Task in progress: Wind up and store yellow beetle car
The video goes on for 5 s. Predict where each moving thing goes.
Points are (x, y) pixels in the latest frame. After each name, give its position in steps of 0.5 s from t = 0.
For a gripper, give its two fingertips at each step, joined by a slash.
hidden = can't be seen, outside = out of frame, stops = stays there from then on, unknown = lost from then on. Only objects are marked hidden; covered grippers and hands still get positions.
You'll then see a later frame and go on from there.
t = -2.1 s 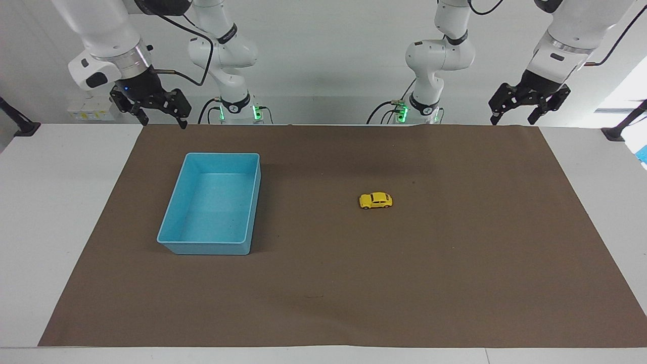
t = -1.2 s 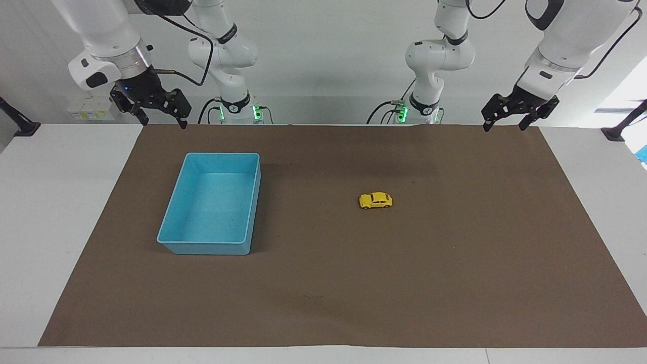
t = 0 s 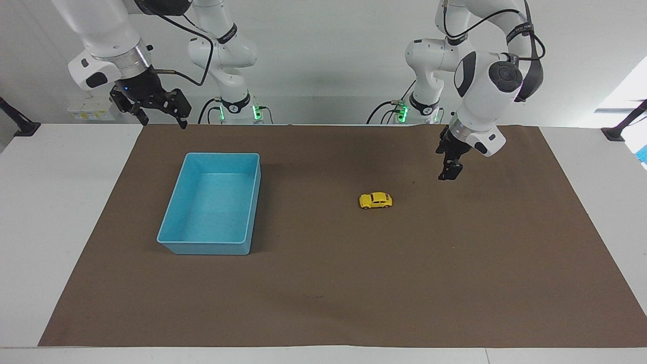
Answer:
yellow toy beetle car: (375, 200) (375, 200) (375, 200) (375, 200) (375, 198) (392, 197) (409, 198) (417, 198) (380, 201) (326, 205) (276, 210)
robot's left gripper: (443, 179)/(439, 155) (408, 199)/(395, 176) (382, 208)/(372, 187) (377, 207)/(369, 190) (377, 204)/(374, 194) (394, 204)/(391, 194) (414, 205)/(410, 195) (420, 206)/(416, 195) (427, 212)/(418, 189) (432, 215)/(422, 191) (440, 218)/(429, 194)

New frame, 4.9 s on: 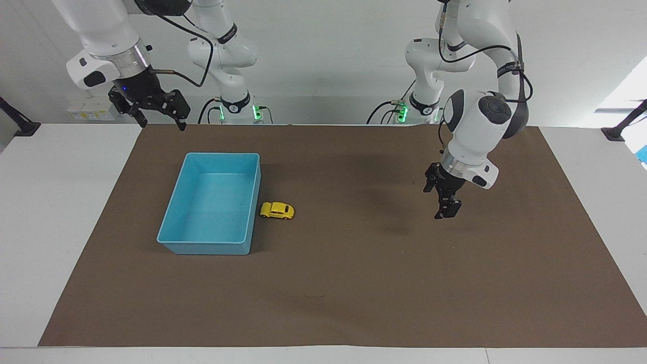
yellow toy beetle car: (277, 210) (272, 209) (272, 209) (272, 209) (272, 209) (272, 209) (272, 209) (272, 209) (273, 208) (276, 205) (277, 197)
robot's left gripper: (439, 217)/(428, 193) (453, 213)/(448, 189) (461, 200)/(468, 180) (465, 188)/(486, 175) (475, 173)/(504, 169) (484, 152)/(516, 151) (490, 133)/(523, 132) (487, 128)/(521, 128) stops
robot's right gripper: (146, 125)/(182, 128) (155, 130)/(190, 134) (184, 130)/(212, 144) (212, 139)/(227, 162) (251, 154)/(254, 181) (264, 175)/(261, 200) (268, 187)/(265, 210) (275, 194)/(274, 216) (274, 200)/(274, 216) (277, 201)/(277, 212) (281, 195)/(283, 207)

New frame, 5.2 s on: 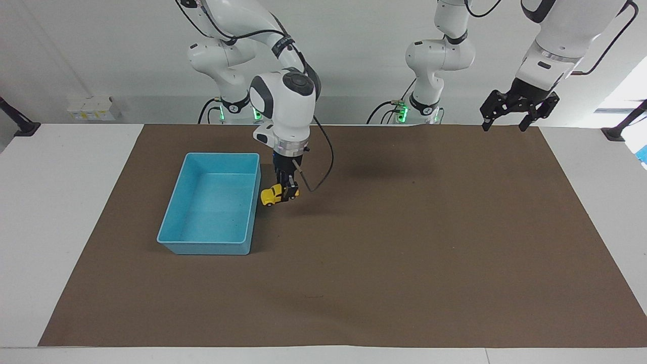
yellow toy beetle car: (278, 194) (266, 186) (244, 188) (209, 198) (210, 195) (223, 199) (227, 201) stops
robot's right gripper: (279, 189)/(283, 200) (266, 180)/(276, 190) (242, 182)/(256, 188) (205, 192)/(220, 195) (205, 191)/(220, 192) (219, 196)/(233, 196) (222, 199)/(235, 198) (212, 198)/(239, 197) (185, 188)/(215, 189) (163, 170)/(196, 172) (151, 141)/(186, 143)

